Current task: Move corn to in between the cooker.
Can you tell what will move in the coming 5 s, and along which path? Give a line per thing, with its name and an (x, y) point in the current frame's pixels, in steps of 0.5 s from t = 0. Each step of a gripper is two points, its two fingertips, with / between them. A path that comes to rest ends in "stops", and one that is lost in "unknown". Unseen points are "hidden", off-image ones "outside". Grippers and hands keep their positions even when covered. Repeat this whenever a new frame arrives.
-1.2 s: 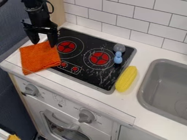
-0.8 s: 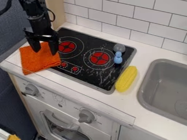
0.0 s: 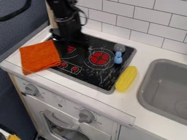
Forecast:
yellow toy corn cob: (126, 79) (126, 79) (126, 79) (126, 79) (127, 79) (123, 68) (102, 49) (89, 45) (85, 52) (83, 54) (81, 54)
black robot gripper: (63, 56)/(84, 60) (95, 63)/(117, 72) (109, 75)/(130, 85) (114, 81)/(134, 92) (115, 83)/(132, 93) (112, 72)/(127, 81) (92, 54)/(107, 60) (78, 50)/(93, 55) (74, 56)/(89, 61) (71, 57)/(88, 62) (68, 55)/(87, 61)

